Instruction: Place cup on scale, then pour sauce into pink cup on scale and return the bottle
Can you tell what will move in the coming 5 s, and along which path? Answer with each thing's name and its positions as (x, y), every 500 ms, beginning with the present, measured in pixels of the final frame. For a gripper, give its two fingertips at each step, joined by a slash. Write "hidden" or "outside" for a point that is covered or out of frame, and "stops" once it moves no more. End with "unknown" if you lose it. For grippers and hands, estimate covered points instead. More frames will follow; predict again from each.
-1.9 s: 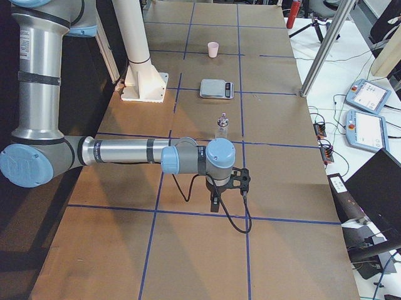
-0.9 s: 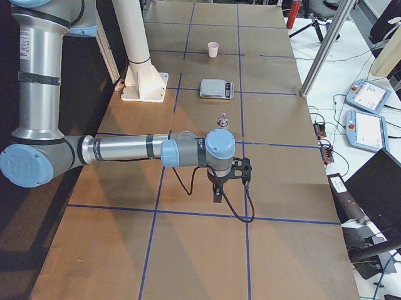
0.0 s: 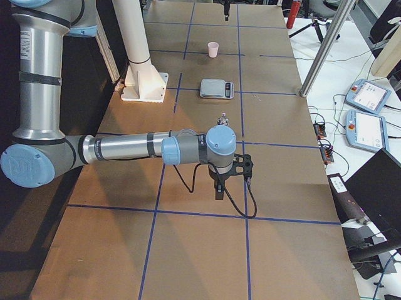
pink cup: (213, 49) (213, 49) (213, 49) (212, 49) (211, 49) (216, 48) (222, 46) (220, 59) (218, 72) (216, 79) (216, 79)
robot's left gripper: (222, 26)/(222, 31) (213, 37)/(215, 42) (212, 38)/(214, 44) (211, 40)/(213, 46) (211, 45)/(211, 46) (216, 37)/(216, 37) (221, 41)/(221, 41) (216, 65)/(216, 66) (214, 75)/(214, 75) (210, 73)/(212, 75) (215, 50)/(220, 56)
robot's right gripper: (223, 171)/(223, 193) (223, 172)/(224, 193) (224, 170)/(224, 192) (224, 170)/(225, 191) (225, 170)/(226, 191) (225, 167)/(226, 188) (225, 164)/(226, 185) (225, 163)/(226, 185) (225, 163)/(227, 184) (227, 161)/(228, 182) (226, 130)/(225, 150)

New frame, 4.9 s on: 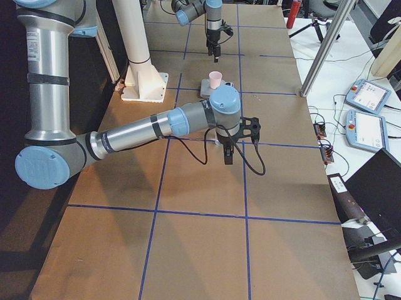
clear glass sauce bottle: (222, 131) (222, 131) (222, 131) (222, 131) (222, 131) (222, 131) (222, 130) (223, 129) (225, 124) (227, 120) (226, 109)
robot's left gripper: (211, 58)/(216, 64) (227, 30)/(230, 35) (238, 7)/(237, 14) outside stops
robot's right gripper: (230, 143)/(230, 164) (213, 106)/(209, 122) (206, 105)/(202, 119) (208, 112)/(206, 126) (213, 126)/(213, 139) (215, 126)/(216, 138) (216, 125)/(218, 137) (220, 125)/(223, 136) (224, 128)/(226, 139) (230, 125)/(232, 132) (232, 102)/(234, 109)

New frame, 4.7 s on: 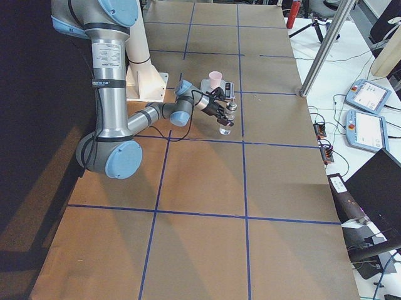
clear glass sauce bottle: (228, 118) (225, 102) (221, 86) (221, 86) (222, 89) (224, 85) (226, 80) (227, 78) (225, 83) (223, 85) (222, 90)
robot's right gripper: (231, 117)/(233, 125) (231, 93)/(234, 98) (224, 88)/(228, 87) (224, 94)/(228, 88) (225, 94)/(229, 86) (227, 91)/(231, 81) (230, 87)/(233, 76) (231, 83)/(234, 72) (229, 88)/(232, 78) (224, 88)/(228, 83) (222, 92)/(225, 93)

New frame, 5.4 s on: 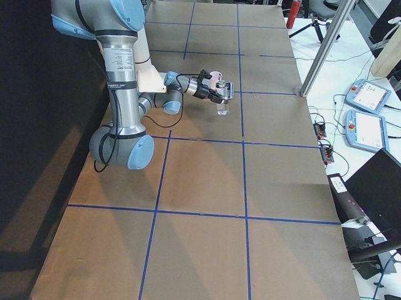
clear glass sauce bottle: (222, 97) (224, 119) (225, 130) (225, 132) (224, 131) (223, 131) (222, 131) (222, 131) (222, 131) hidden hidden
robot's right gripper: (225, 101)/(228, 107) (227, 118)/(229, 127) (229, 131)/(229, 141) (229, 130)/(228, 140) (228, 131)/(227, 141) (226, 126)/(226, 139) (217, 122)/(217, 135) (202, 125)/(202, 137) (193, 118)/(191, 130) (196, 116)/(197, 130) (207, 146)/(213, 164)

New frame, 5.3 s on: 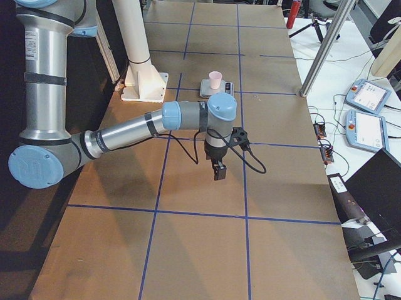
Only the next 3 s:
robot's right gripper: (210, 168)/(218, 187) (214, 193)/(223, 213) (218, 194)/(223, 216) (224, 196)/(227, 217) (229, 189)/(230, 210) (226, 185)/(228, 206) (226, 184)/(228, 206)

